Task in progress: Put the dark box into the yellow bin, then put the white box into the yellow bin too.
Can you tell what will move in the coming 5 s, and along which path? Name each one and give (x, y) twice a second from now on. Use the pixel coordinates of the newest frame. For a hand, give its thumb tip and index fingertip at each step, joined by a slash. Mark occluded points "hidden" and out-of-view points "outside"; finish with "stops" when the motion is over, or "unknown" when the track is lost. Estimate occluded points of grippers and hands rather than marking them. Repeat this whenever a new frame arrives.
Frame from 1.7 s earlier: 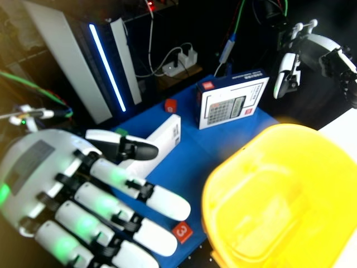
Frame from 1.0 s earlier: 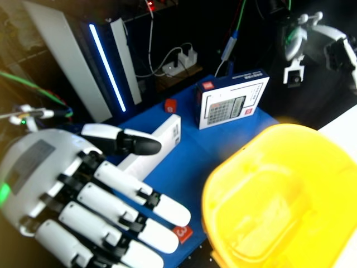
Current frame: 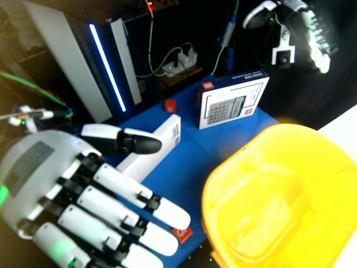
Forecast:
dark blue calculator box: (231, 99) (231, 99) (231, 99) (231, 100) (231, 101) (231, 102) (243, 100) (261, 92) (282, 83) (302, 73) (305, 83)
left robot hand: (161, 145)/(188, 224) (160, 147)/(188, 224) (160, 148)/(187, 224) (161, 145)/(189, 220) (163, 142)/(191, 216) (163, 142)/(192, 216) (164, 142)/(194, 217) (169, 138)/(202, 209) (176, 133)/(211, 199) (182, 128)/(221, 190) (194, 116)/(241, 164)
right robot hand: (245, 26)/(318, 68) (226, 42)/(284, 81) (208, 57)/(251, 94) (219, 67)/(245, 96) (230, 76)/(239, 98) (231, 80)/(236, 100) (241, 71)/(245, 93) (258, 58)/(268, 82) (275, 44)/(293, 71) (293, 30)/(318, 60) (296, 37)/(323, 68)

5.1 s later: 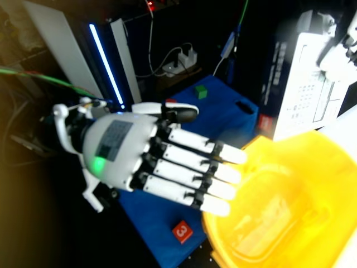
dark blue calculator box: (305, 86) (298, 109) (294, 135) (292, 171) (295, 199) (296, 204) stops
left robot hand: (197, 113)/(245, 158) (200, 108)/(252, 148) (203, 105)/(254, 140) (203, 102)/(255, 136) (201, 98)/(254, 133) (189, 95)/(238, 134) (174, 94)/(217, 136) (161, 98)/(200, 138) (152, 97)/(190, 131) (145, 107)/(182, 134) (143, 120)/(176, 141)
right robot hand: (296, 39)/(323, 70) (289, 60)/(313, 95) (286, 85)/(310, 116) (277, 107)/(347, 113) (277, 105)/(356, 103) (281, 100)/(356, 110) (285, 99)/(354, 120) (285, 101)/(352, 121) (283, 90)/(355, 100) (284, 75)/(356, 73) (285, 65)/(356, 54)

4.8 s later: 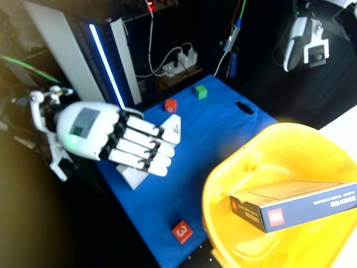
white box: (150, 152) (150, 153) (150, 153) (150, 154) (155, 150) (166, 140) (176, 132) (186, 124) (199, 133) (213, 146) (227, 150)
left robot hand: (143, 117)/(179, 139) (142, 125)/(172, 145) (142, 133)/(166, 150) (142, 139)/(161, 154) (146, 135)/(167, 150) (156, 122)/(180, 134) (167, 111)/(194, 118) (179, 100)/(207, 101) (195, 105)/(225, 107) (211, 114)/(243, 118) (230, 115)/(264, 119)
right robot hand: (286, 70)/(356, 60) (283, 57)/(356, 44) (281, 43)/(355, 27) (277, 32)/(355, 15) (267, 33)/(352, 16) (259, 35)/(341, 13) (255, 45)/(333, 20) (252, 55)/(325, 28) (244, 55)/(322, 38) (236, 53)/(320, 49) (235, 49)/(319, 48)

